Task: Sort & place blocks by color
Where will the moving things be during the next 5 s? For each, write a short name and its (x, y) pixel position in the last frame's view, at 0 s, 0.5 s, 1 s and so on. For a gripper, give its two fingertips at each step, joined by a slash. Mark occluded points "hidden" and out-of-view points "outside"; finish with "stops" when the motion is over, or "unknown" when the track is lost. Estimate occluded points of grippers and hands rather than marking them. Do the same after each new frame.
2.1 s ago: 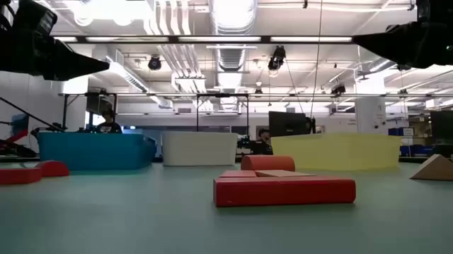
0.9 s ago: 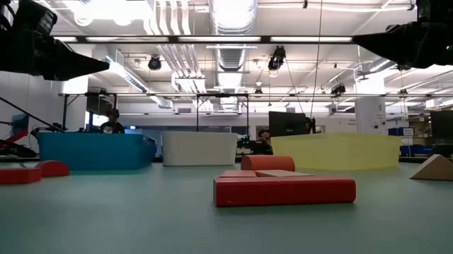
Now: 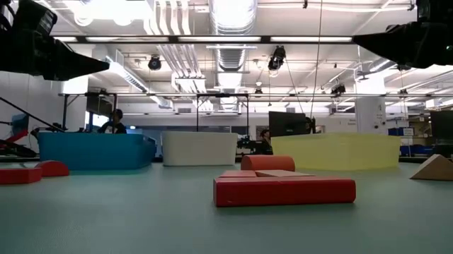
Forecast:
robot's left gripper: (106, 68)/(106, 68) (106, 68)/(106, 68) (105, 64)/(105, 64) (105, 38)/(105, 38) (107, 24)/(107, 24) (113, 33)/(113, 33) (112, 28)/(112, 28) (101, 2)/(101, 2) stops
robot's right gripper: (346, 56)/(345, 56) (346, 56)/(345, 56) (347, 54)/(346, 55) (347, 46)/(346, 48) (342, 31)/(341, 33) (317, 11)/(316, 13) (284, 10)/(283, 12) (267, 5)/(266, 7) (262, 42)/(261, 44) (281, 104)/(278, 106) (271, 113)/(268, 115)

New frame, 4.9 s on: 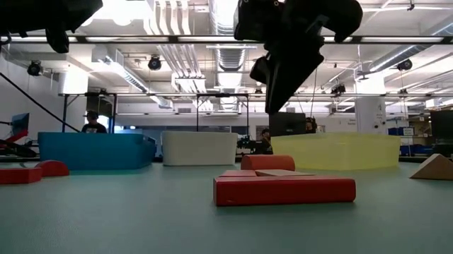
orange cylinder block: (268, 166) (268, 166) (268, 166) (268, 166) (269, 166) (267, 157) (264, 118) (294, 97) (329, 125) (327, 150) (326, 155)
robot's left gripper: (103, 4)/(103, 4) outside outside stops
robot's right gripper: (273, 112)/(271, 113) (264, 130)/(253, 135) (255, 151)/(248, 153) (261, 166)/(254, 167) (254, 169)/(251, 170) (254, 165)/(252, 165) (246, 112)/(251, 114) (281, 93)/(287, 94) (316, 130)/(322, 129) (315, 148)/(321, 147) (314, 150)/(321, 150)

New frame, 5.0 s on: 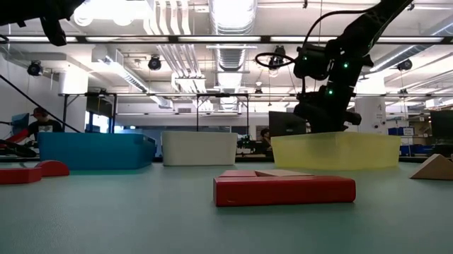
robot's left gripper: outside outside outside outside (109, 10)/(109, 10) outside (157, 20)/(157, 20) (54, 87)/(54, 87) (62, 137)/(62, 137) (55, 147)/(62, 146) (42, 158)/(51, 160)
robot's right gripper: (314, 150)/(321, 150) (312, 153)/(319, 153) (310, 155)/(321, 155) (303, 114)/(312, 115) (286, 57)/(288, 59) (300, 38)/(298, 41) (311, 20)/(309, 21) (317, 9)/(316, 10) (317, 10)/(315, 11) (317, 14)/(316, 15) (317, 15)/(316, 16)

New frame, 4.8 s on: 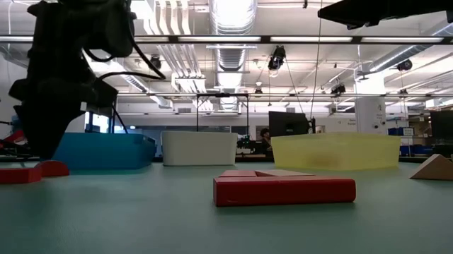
red semicircle block: (52, 169) (52, 169) (52, 169) (53, 168) (90, 127) (128, 87) (158, 54) hidden hidden hidden hidden
robot's left gripper: (38, 157)/(47, 160) (46, 161)/(54, 164) (48, 170)/(57, 171) (50, 167)/(55, 168) (89, 100)/(89, 90) (143, 40)/(143, 26) (152, 71)/(154, 67) (128, 111)/(126, 112) (125, 130)/(123, 132) (119, 141)/(117, 143) (112, 157)/(110, 159)
robot's right gripper: (317, 15)/(316, 16) (317, 16)/(316, 17) (317, 17)/(316, 18) (317, 17)/(316, 18) (323, 16)/(320, 17) (341, 2)/(338, 4) outside/(343, 1) stops

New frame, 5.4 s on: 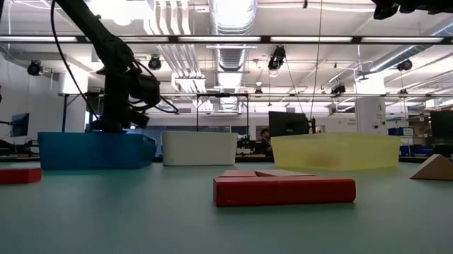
robot's left gripper: (112, 156)/(109, 159) (108, 146)/(106, 149) (135, 105)/(137, 106) (177, 54)/(180, 49) (177, 58)/(179, 52) (176, 61)/(178, 56) stops
robot's right gripper: (346, 2)/(343, 4) (346, 2)/(343, 4) (341, 8)/(337, 12) (323, 28)/(321, 33) (341, 58)/(340, 63) (400, 89)/(401, 93) (420, 106)/(420, 109) (430, 129)/(428, 131) (447, 164)/(437, 157) (441, 170)/(434, 165) (437, 168)/(432, 165)

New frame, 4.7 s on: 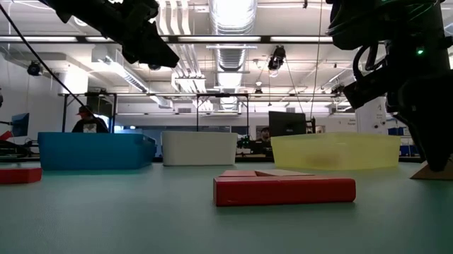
natural wood triangle block: (437, 169) (431, 159) (346, 94) (266, 53) (213, 62) (204, 92) (205, 109) hidden hidden hidden hidden
robot's left gripper: (175, 64)/(177, 59) (176, 62)/(178, 57) (180, 42)/(183, 37) (162, 21)/(165, 15) (155, 23)/(158, 17) (152, 20)/(154, 14) stops
robot's right gripper: (439, 169)/(434, 165) (430, 158)/(425, 156) (344, 74)/(345, 81) (267, 48)/(269, 53) (208, 61)/(213, 62) (204, 87)/(207, 86) (202, 120)/(204, 118) (200, 136)/(204, 135) (200, 136)/(206, 137) (198, 145)/(204, 145) (198, 145)/(205, 145)

